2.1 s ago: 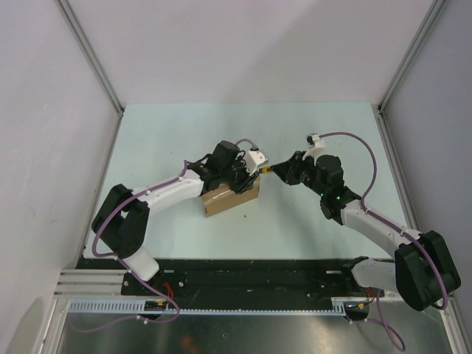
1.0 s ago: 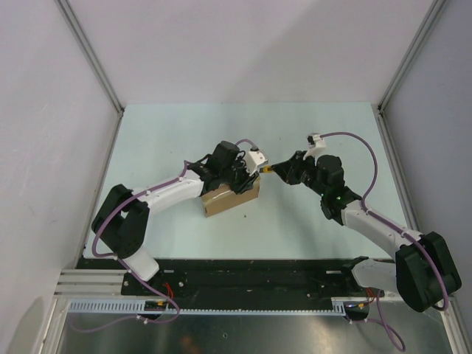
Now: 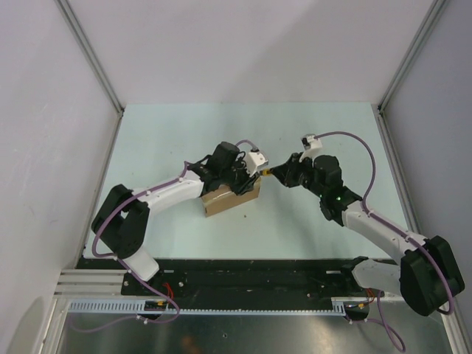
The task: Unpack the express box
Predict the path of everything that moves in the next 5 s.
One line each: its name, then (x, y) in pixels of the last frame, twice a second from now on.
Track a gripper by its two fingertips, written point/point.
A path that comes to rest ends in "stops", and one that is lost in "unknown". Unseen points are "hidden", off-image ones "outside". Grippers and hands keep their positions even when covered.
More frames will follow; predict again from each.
yellow utility knife: (277, 172) (281, 185) (292, 191) (294, 192) (284, 199) (269, 193) (263, 180) (253, 170) (247, 178) (242, 199) hidden
robot's left gripper: (248, 182)/(252, 188) (248, 182)/(252, 188) (246, 177)/(256, 190) (246, 170)/(259, 188) (211, 131)/(233, 143) (192, 180)/(207, 181) (209, 195)/(219, 195) (218, 201)/(227, 200) (204, 184)/(217, 184) (206, 141)/(222, 145) (237, 151)/(246, 157)
robot's right gripper: (272, 170)/(273, 170) (274, 176)/(275, 176) (288, 190)/(289, 189) (292, 188)/(293, 188) (281, 195)/(283, 195) (263, 192)/(264, 192) (259, 177)/(260, 177) (247, 166)/(248, 166) (255, 158)/(257, 158) (246, 181)/(248, 180) (224, 214)/(225, 213)

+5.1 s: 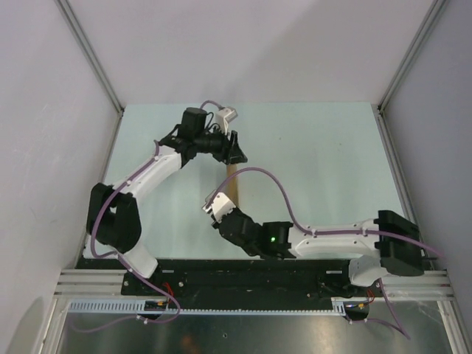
brown cardboard box: (233, 190) (233, 190) (235, 188) (241, 182) (243, 178) (245, 172) (246, 168) (246, 168) (247, 171) (249, 175) (250, 179)
yellow utility knife: hidden hidden hidden hidden hidden (276, 176) (276, 176) (282, 172) (289, 169) (295, 166) (301, 163)
robot's left gripper: (240, 154)/(247, 159) (245, 167)/(251, 172) (244, 168)/(248, 172) (247, 168)/(252, 171) (250, 170)/(255, 174) (255, 156)/(264, 165) (255, 157)/(264, 166) (260, 161)/(267, 170) (262, 162)/(266, 169) (260, 169)/(264, 174) (266, 176)/(268, 183)
robot's right gripper: (223, 213)/(224, 212) (224, 213)/(225, 212) (234, 212)/(235, 211) (257, 203)/(258, 202) (272, 189)/(274, 189) (272, 174)/(274, 174) (272, 173)/(274, 173) (278, 170)/(279, 170) (289, 165)/(290, 165) (296, 157)/(297, 158) (296, 160)/(297, 160)

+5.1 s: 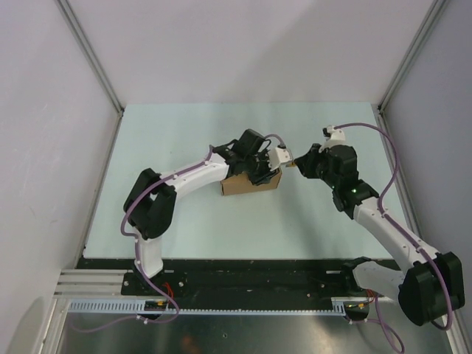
yellow utility knife: (302, 162) (305, 163) (304, 165) hidden hidden (300, 165) (301, 168) (304, 172) (306, 168) (303, 163) (301, 163)
robot's right gripper: (298, 160)/(299, 160) (299, 169)/(300, 169) (298, 162)/(299, 162) (297, 162)/(298, 162) (296, 162)/(297, 162) (294, 163)/(296, 163) (295, 165)/(297, 165) (300, 174)/(302, 174) (300, 163)/(301, 163) (298, 161)/(299, 161) (296, 160)/(298, 160)

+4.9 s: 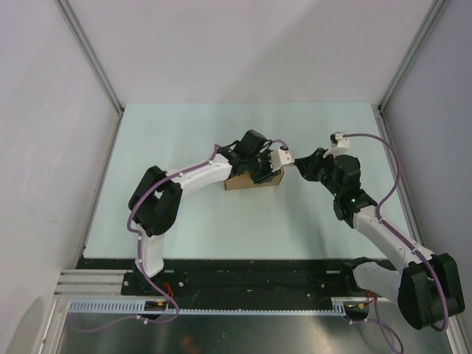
yellow utility knife: (302, 163) (300, 163) (300, 163) (300, 163) (300, 166) (304, 169) (311, 171) (311, 184) stops
robot's left gripper: (270, 174)/(272, 181) (270, 174)/(272, 181) (270, 174)/(272, 181) (270, 174)/(272, 181) (269, 174)/(271, 181) (270, 173)/(271, 180) (269, 169)/(272, 180) (266, 167)/(272, 188) (266, 168)/(272, 188) (260, 168)/(267, 188) (239, 162)/(249, 183)
robot's right gripper: (297, 160)/(298, 160) (295, 160)/(296, 160) (296, 160)/(297, 160) (294, 160)/(296, 160) (296, 165)/(297, 165) (297, 167)/(298, 167) (308, 169)/(309, 169) (308, 183)/(309, 183) (304, 183)/(316, 191) (312, 161)/(327, 169) (280, 154)/(297, 156)

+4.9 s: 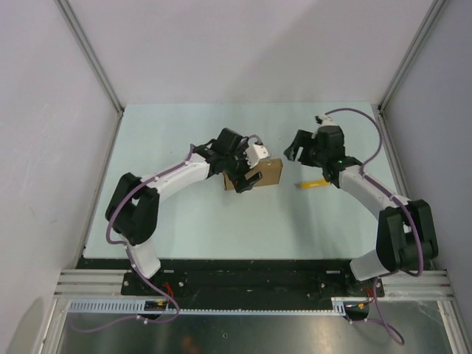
brown cardboard box: (253, 175) (253, 178) (254, 182) (256, 201) (256, 203) (255, 200) (253, 192) (246, 190) stops
robot's left gripper: (241, 167)/(251, 187) (209, 127)/(230, 143) (148, 88)/(181, 90) (175, 132)/(200, 135) (232, 216)/(241, 226) (240, 226)/(246, 231) (227, 197)/(234, 199) (213, 185)/(221, 184) (229, 187)/(233, 187) (229, 187)/(233, 186) (226, 187)/(229, 186)
robot's right gripper: (286, 152)/(303, 156) (272, 152)/(288, 154) (266, 171)/(281, 170) (270, 183)/(284, 182) (265, 176)/(274, 175) (263, 176)/(269, 176) (271, 184)/(277, 184) (271, 187)/(277, 186) (252, 190)/(254, 190) (247, 193)/(262, 187) (247, 192)/(263, 185)

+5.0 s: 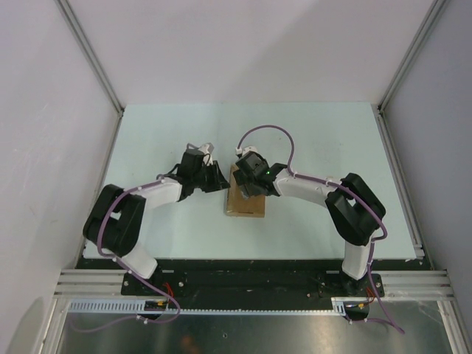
brown cardboard box: (246, 190) (246, 190) (245, 190) (244, 190) (245, 190) (242, 187) (236, 180) (239, 183) (240, 185) (240, 184) (242, 181)
robot's left gripper: (225, 186)/(229, 185) (227, 185)/(228, 185) (226, 186)/(226, 186) (221, 189)/(222, 188) (226, 189)/(227, 189) (226, 187)/(226, 187) (221, 175)/(221, 175) (221, 175)/(221, 175) (223, 178)/(223, 178) (221, 176)/(221, 176) (221, 167)/(221, 167)
robot's right gripper: (247, 192)/(263, 185) (247, 191)/(262, 185) (247, 191)/(261, 185) (247, 190)/(261, 185) (248, 189)/(262, 184) (249, 182)/(265, 178) (252, 164)/(272, 162) (242, 168)/(268, 164) (237, 174)/(262, 170) (248, 176)/(270, 174) (262, 180)/(283, 179)

